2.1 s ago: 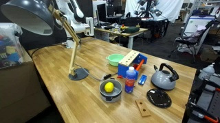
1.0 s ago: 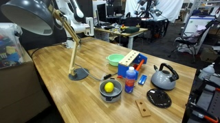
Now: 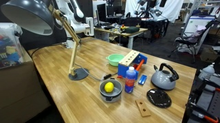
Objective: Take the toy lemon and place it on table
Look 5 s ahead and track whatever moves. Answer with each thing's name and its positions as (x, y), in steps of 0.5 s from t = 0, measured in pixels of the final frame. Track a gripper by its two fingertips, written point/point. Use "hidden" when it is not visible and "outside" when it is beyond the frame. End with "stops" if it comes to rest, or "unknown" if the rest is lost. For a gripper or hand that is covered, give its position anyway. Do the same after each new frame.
gripper: (161, 7)/(152, 7) (158, 12)/(147, 13) (147, 26)/(133, 30) (147, 26)/(133, 29) (140, 34)/(125, 36) (130, 46)/(115, 51) (130, 47)/(115, 51) (128, 57)/(111, 61) (128, 66)/(111, 71) (128, 67)/(111, 72) (126, 74)/(109, 79)

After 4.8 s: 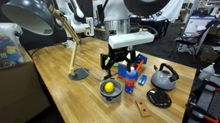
gripper: (128, 72)/(110, 76) (125, 75)/(109, 80) (122, 76)/(106, 81) (122, 76)/(106, 81) (122, 81)/(107, 86) (121, 84)/(106, 89) (121, 84)/(106, 89) (119, 84)/(104, 89) (117, 85)/(103, 90) (116, 85)/(103, 90) (114, 88)/(105, 90)

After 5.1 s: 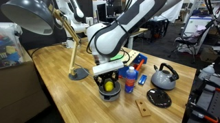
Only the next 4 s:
yellow toy lemon: (109, 86) (108, 86) (108, 82) (113, 68) (124, 76) (137, 104) (139, 117) (137, 118) (135, 119)
gripper: (114, 88)/(105, 90) (113, 88)/(104, 91) (114, 83)/(105, 86) (118, 69)/(107, 71) (130, 78)/(119, 81) (144, 103)/(133, 111) (144, 117)/outside (143, 118)/outside (147, 116)/outside

